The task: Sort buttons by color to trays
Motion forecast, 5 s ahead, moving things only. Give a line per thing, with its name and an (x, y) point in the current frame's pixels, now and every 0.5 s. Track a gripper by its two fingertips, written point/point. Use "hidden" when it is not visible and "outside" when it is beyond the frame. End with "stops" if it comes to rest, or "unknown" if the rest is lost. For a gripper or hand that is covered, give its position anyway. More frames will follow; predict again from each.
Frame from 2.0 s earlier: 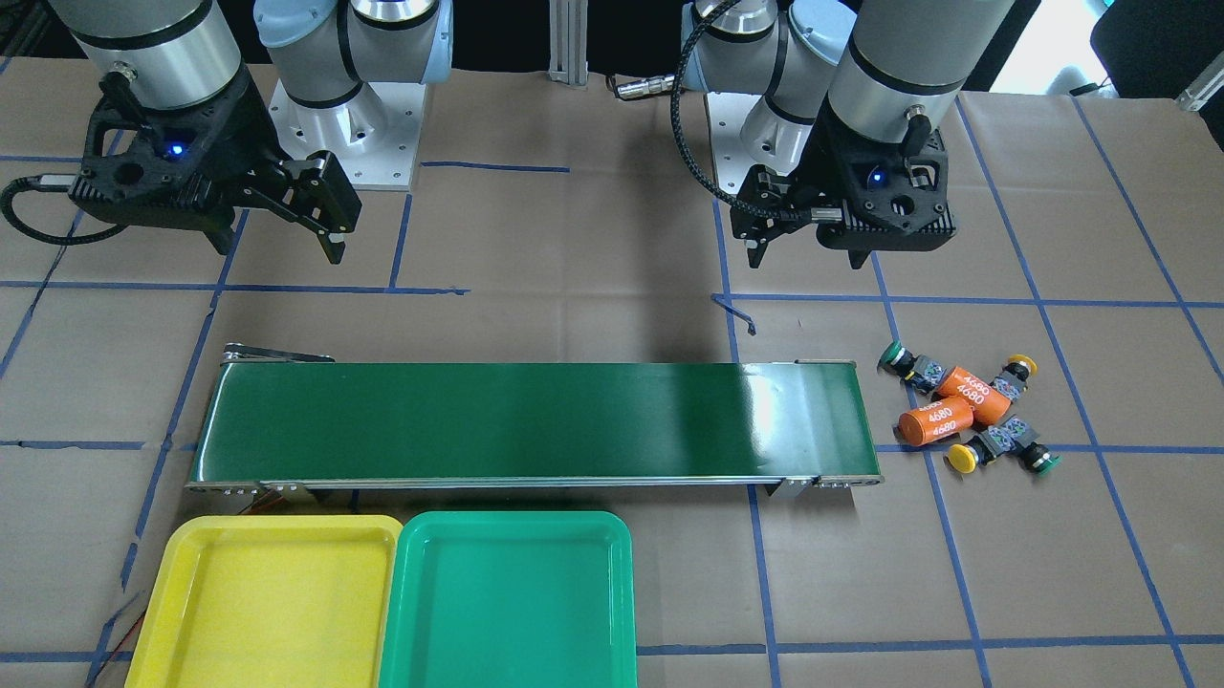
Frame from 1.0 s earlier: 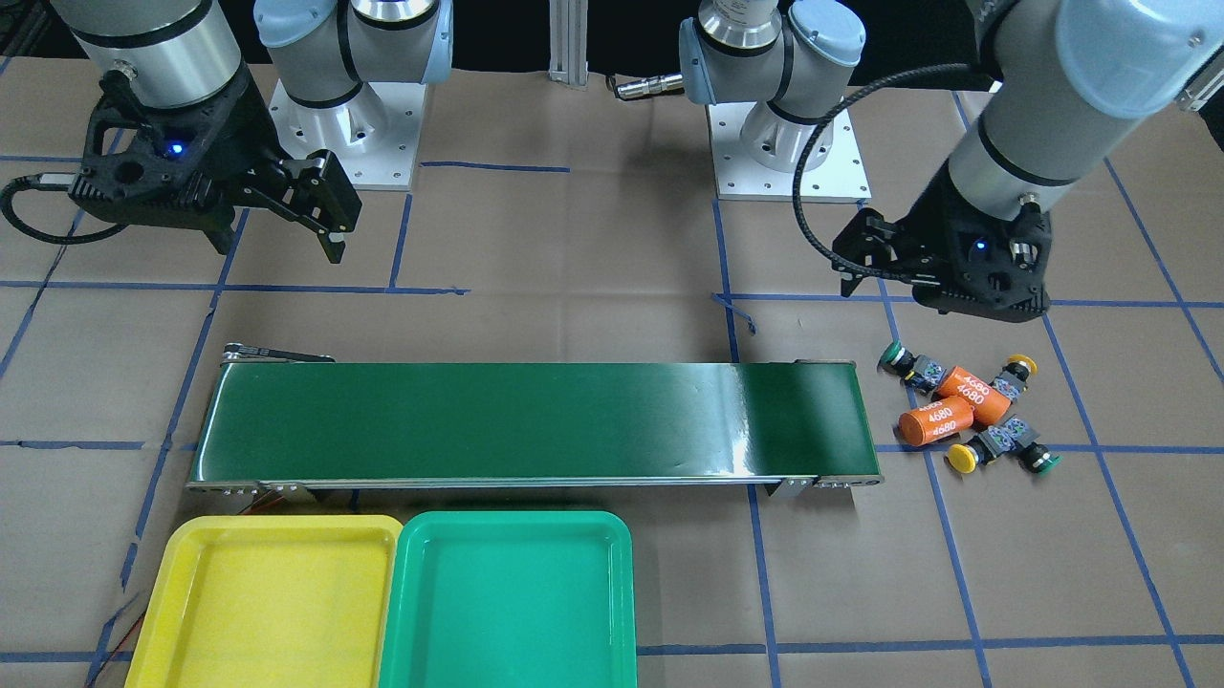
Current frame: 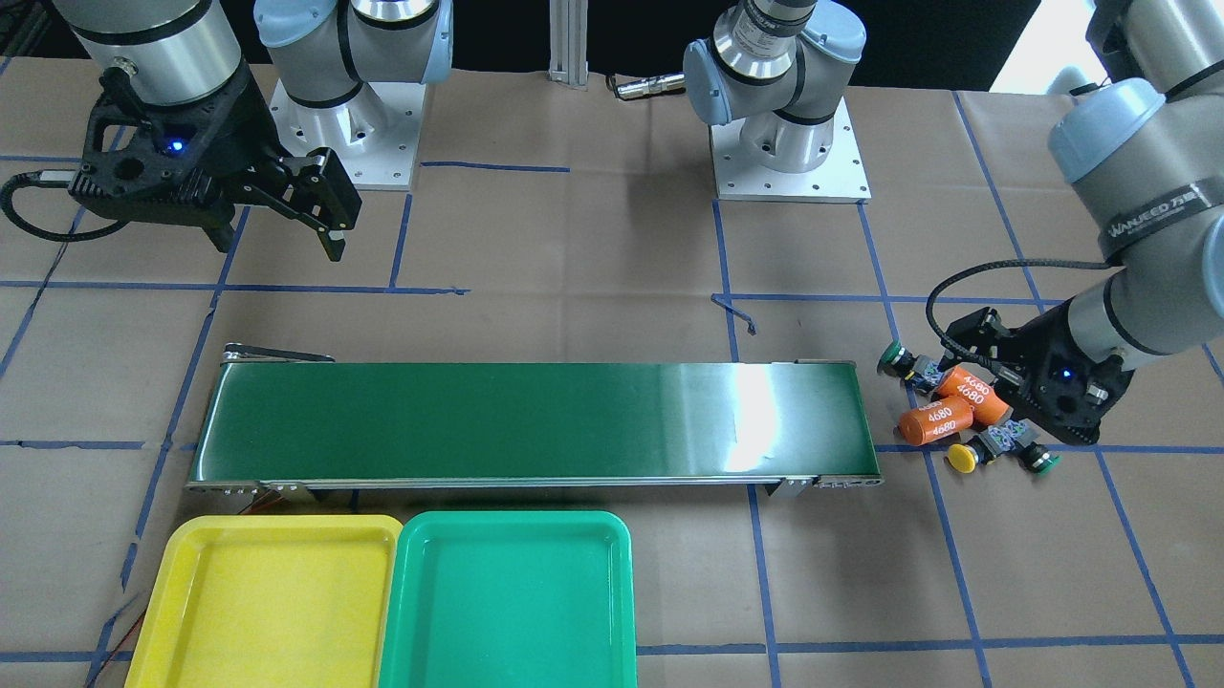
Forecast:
orange cylinder marked 4680: (935, 420) (935, 420) (935, 420) (935, 420) (935, 420) (924, 419) (897, 414) (843, 402) (807, 395) (784, 391) (754, 390)
robot's left gripper: (991, 420)/(932, 372) (956, 440)/(911, 387) (939, 453)/(901, 403) (923, 440)/(902, 410) (926, 440)/(904, 410) (936, 441)/(913, 409) (876, 437)/(858, 399) (803, 418)/(796, 380) (805, 414)/(796, 370) (882, 421)/(859, 352) (909, 401)/(900, 334)
robot's right gripper: (335, 256)/(235, 247) (335, 255)/(235, 246) (336, 255)/(235, 247) (335, 256)/(235, 247) (336, 256)/(235, 247) (336, 256)/(235, 248) (336, 256)/(235, 248) (336, 256)/(235, 247) (340, 253)/(239, 250) (349, 242)/(254, 276) (369, 224)/(311, 289)

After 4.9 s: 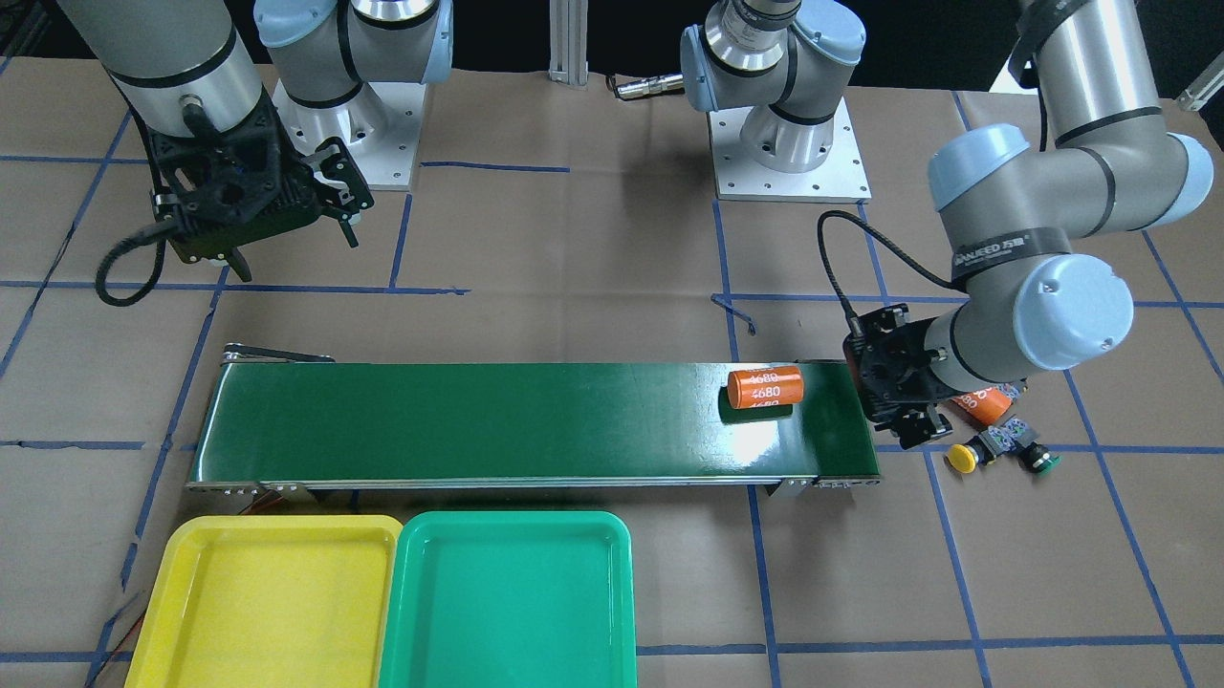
orange cylinder marked 4680: (765, 388) (712, 396) (660, 404) (615, 407) (574, 407) (532, 408) (489, 409) (448, 409) (407, 409) (363, 409) (320, 409)
green push button: hidden hidden (910, 365) (910, 365) (910, 365) (927, 374) (944, 383) (860, 395) (781, 404) (742, 409) (703, 414)
robot's left gripper: (907, 408)/(894, 341) (909, 382)/(909, 319) (906, 376)/(915, 320) (906, 385)/(915, 330) (903, 379)/(909, 345) (920, 380)/(922, 354) (949, 398)/(943, 369) (883, 430)/(873, 400) (794, 429)/(786, 396) (879, 442)/(856, 380) (992, 424)/(973, 356)
robot's right gripper: (361, 229)/(293, 289) (399, 218)/(371, 290) (413, 239)/(402, 311) (419, 255)/(409, 325) stops

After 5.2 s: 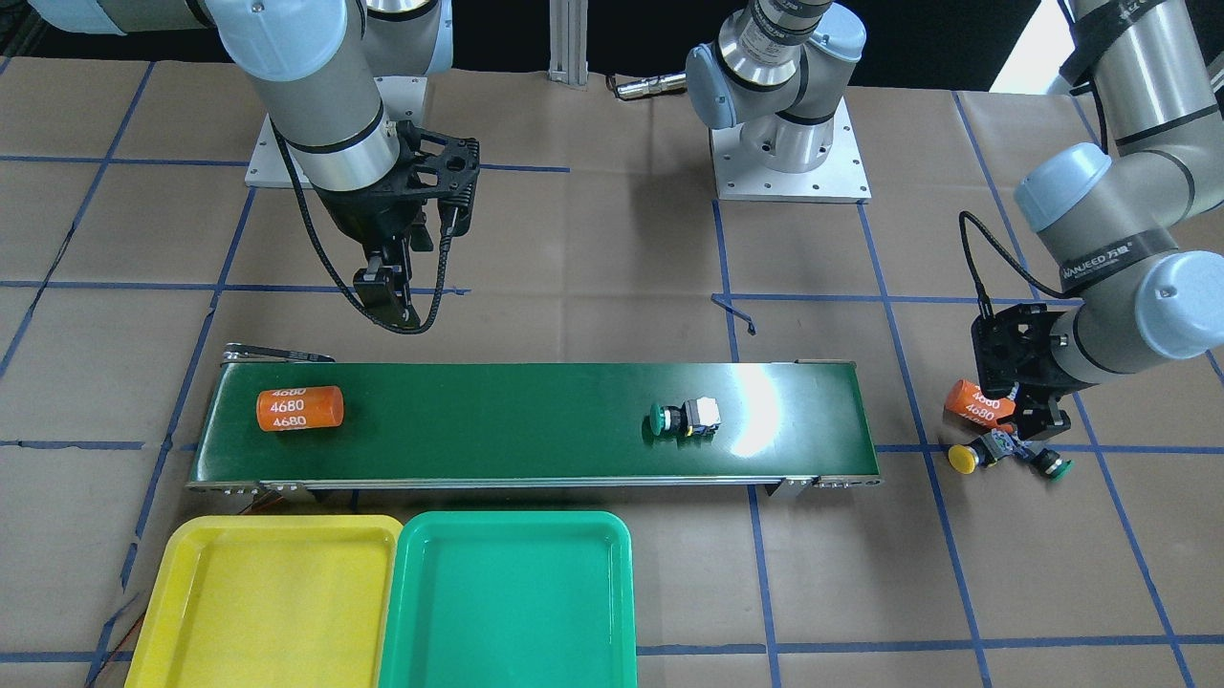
orange cylinder marked 4680: (300, 409) (255, 408) (192, 419) (119, 437) stops
orange cylinder marked 4680: (983, 403) (983, 403) (983, 402) (983, 401) (985, 399) (987, 397) (971, 395) (903, 393) (835, 391) (787, 394) (756, 402)
green push button: (685, 417) (642, 417) (602, 416) (564, 415) (523, 417) (483, 419) (458, 435) (476, 493) (495, 550) (505, 575) (508, 575)
robot's left gripper: (999, 418)/(988, 351) (986, 424)/(989, 362) (969, 427)/(975, 369) (964, 424)/(970, 369) (975, 422)/(979, 366) (976, 418)/(978, 374) (983, 412)/(979, 378) (918, 410)/(910, 373) (818, 404)/(810, 366) (808, 414)/(797, 359) (897, 422)/(879, 353)
robot's right gripper: (425, 255)/(412, 324) (463, 296)/(452, 364) (538, 341)/(531, 405) (553, 373)/(553, 437) (508, 386)/(507, 451) (470, 407)/(469, 435) (432, 420)/(430, 444) (438, 501)/(436, 528) (487, 557)/(485, 589) (473, 480)/(467, 560) (441, 322)/(432, 400)

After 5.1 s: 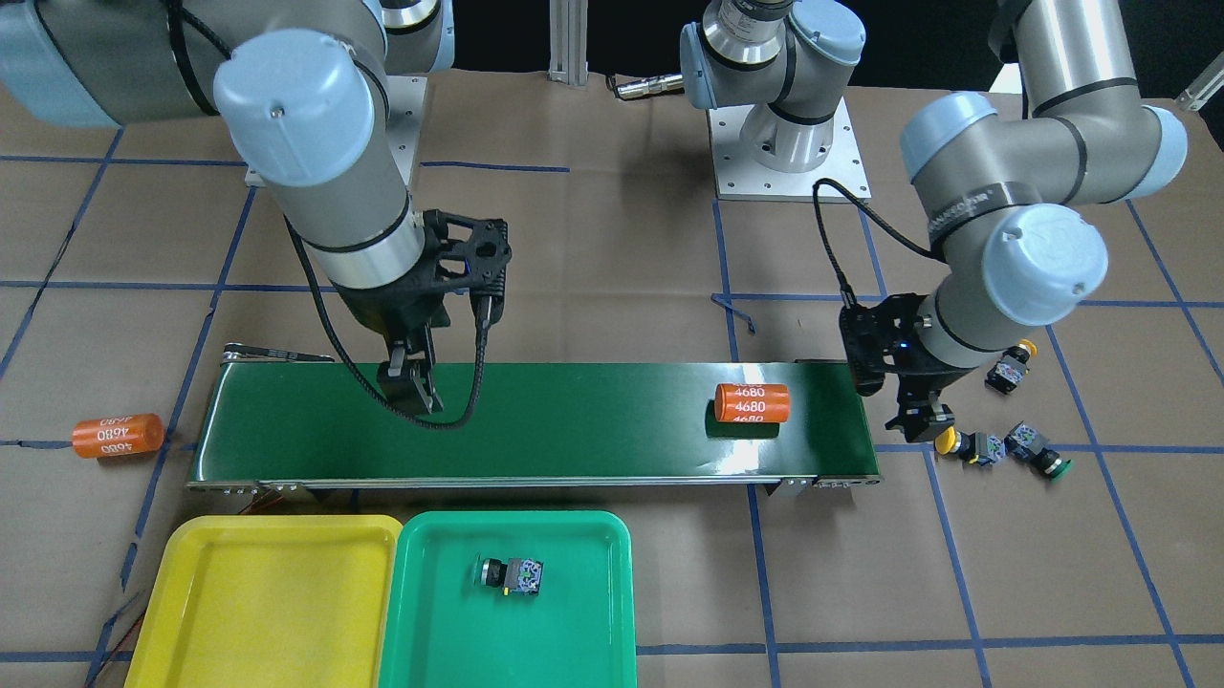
orange cylinder marked 4680: (752, 403) (704, 409) (663, 410) (622, 411) (580, 413) (547, 413) (515, 413) (467, 413) (409, 413) (365, 413) (323, 413)
yellow push button: (968, 445) (968, 445) (968, 445) (969, 444) (973, 438) (934, 425) (893, 411) (830, 400) (752, 391) (708, 390) (669, 390)
robot's left gripper: (912, 423)/(895, 353) (977, 449)/(974, 381) (989, 478)/(997, 415) (974, 479)/(983, 423) (975, 460)/(978, 431) (974, 433)/(972, 402) (877, 424)/(871, 391) (795, 428)/(791, 395) (836, 441)/(823, 379) (979, 423)/(940, 360) (1057, 387)/(1003, 343)
robot's right gripper: (440, 308)/(432, 385) (443, 271)/(435, 344) (442, 273)/(433, 346) stops

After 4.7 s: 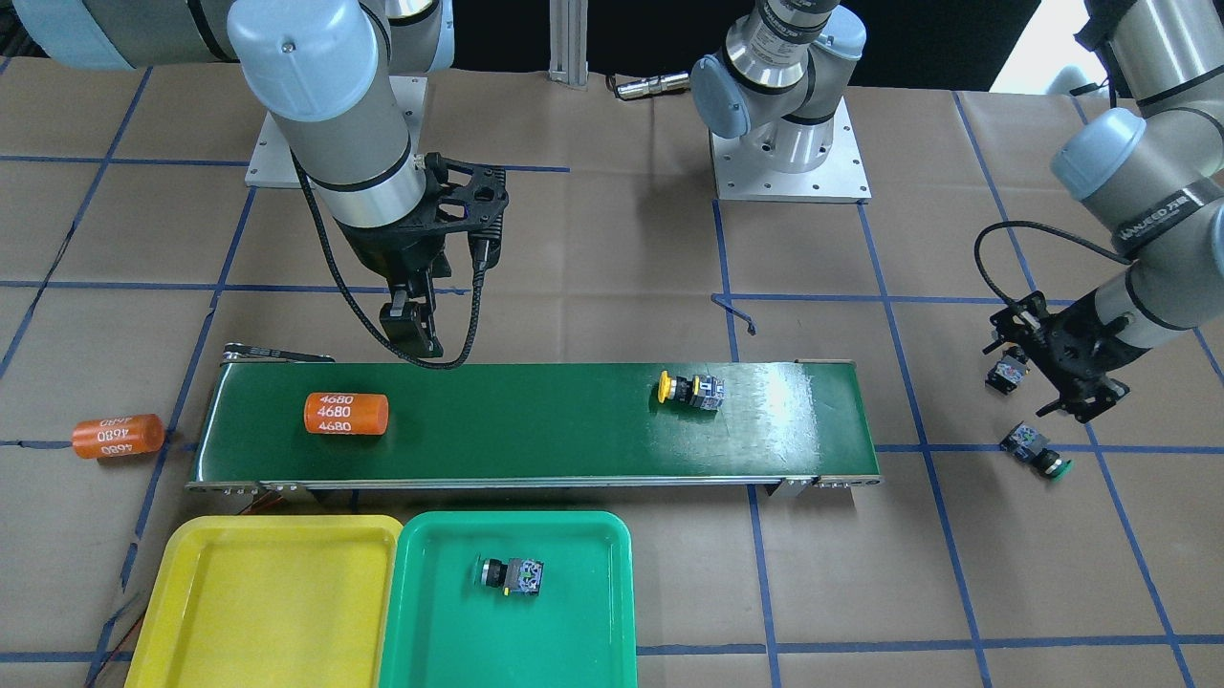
orange cylinder marked 4680: (346, 413) (303, 413) (260, 413) (218, 425) (177, 443) (146, 459) (144, 468) (141, 478) stops
yellow push button: (690, 390) (652, 391) (613, 391) (574, 392) (536, 392) (494, 394) (442, 403) (390, 411) (331, 481) (282, 575) (285, 600)
yellow push button: (1012, 365) (1010, 364) (1008, 363) (983, 366) (944, 371) (901, 377) (846, 387) (790, 397) (744, 407) (704, 415) (664, 415)
robot's left gripper: (1032, 407)/(984, 351) (1050, 382)/(994, 345) (1022, 381)/(977, 353) (1010, 376)/(984, 361) (978, 378)/(952, 359) (877, 392)/(858, 366) (802, 392)/(791, 363) (767, 412)/(759, 382) (755, 429)/(746, 390) (833, 437)/(811, 369) (958, 446)/(947, 379)
robot's right gripper: (443, 279)/(434, 352) (454, 293)/(444, 364) (504, 330)/(495, 398) (562, 357)/(554, 421) (553, 358)/(547, 422) (506, 361)/(496, 421) (463, 377)/(458, 410) (397, 398)/(393, 422) (317, 468)/(312, 495) (281, 570)/(276, 600) (278, 559)/(265, 631)

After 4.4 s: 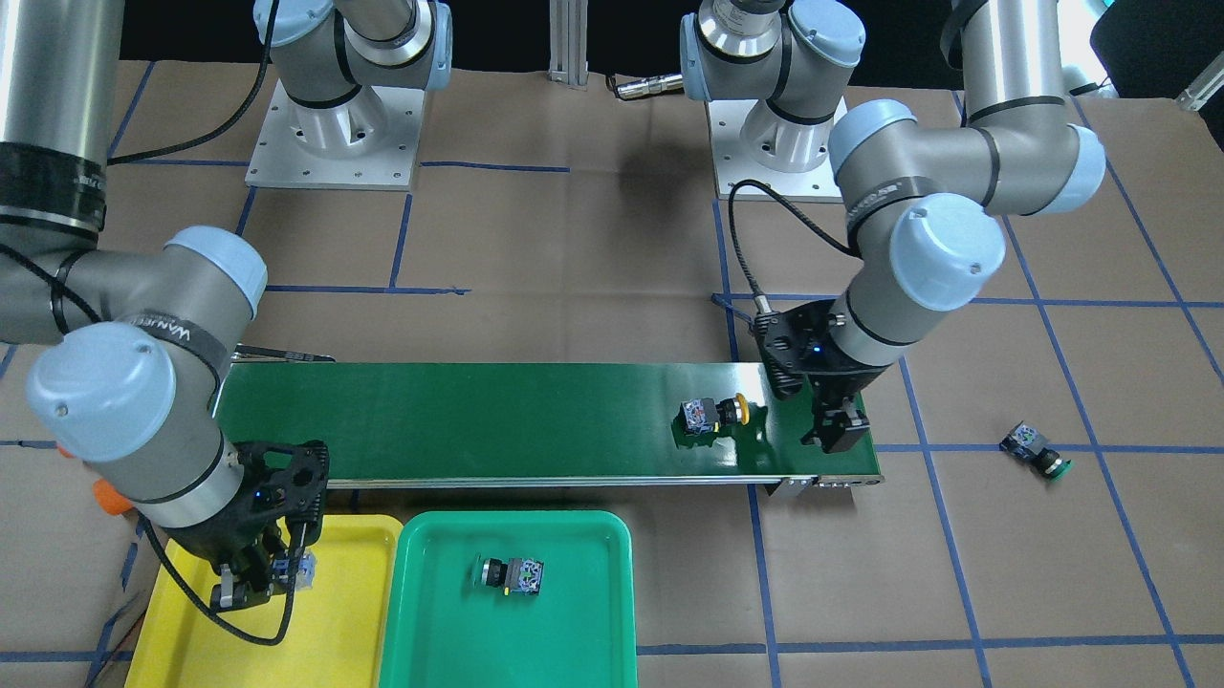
yellow push button: (281, 570) (284, 594) (287, 619) (289, 636) stops
yellow push button: (713, 415) (673, 415) (633, 415) (594, 415) (559, 415) (519, 414) (475, 414) (432, 413) (381, 434) (329, 458) (318, 499)
green push button: (1037, 451) (1037, 451) (1037, 451) (1037, 451) (1037, 451) (1025, 442) (1006, 428) (987, 414) (907, 412) (821, 411) (776, 414)
robot's left gripper: (806, 437)/(785, 371) (934, 442)/(920, 375) (1016, 468)/(1014, 406) (1027, 475)/(1032, 418) (1018, 472)/(1021, 415) (1024, 468)/(1025, 414) (1028, 452)/(1025, 423) (987, 430)/(979, 398) (874, 413)/(861, 381) (805, 418)/(793, 386) (812, 432)/(783, 371)
robot's right gripper: (282, 552)/(277, 581) (282, 571)/(274, 624) (287, 468)/(268, 555) (422, 355)/(407, 434) (488, 333)/(475, 406) (507, 367)/(500, 430) (480, 379)/(482, 440) (426, 395)/(418, 451) (382, 420)/(377, 448) (325, 448)/(317, 479) (271, 557)/(263, 594)

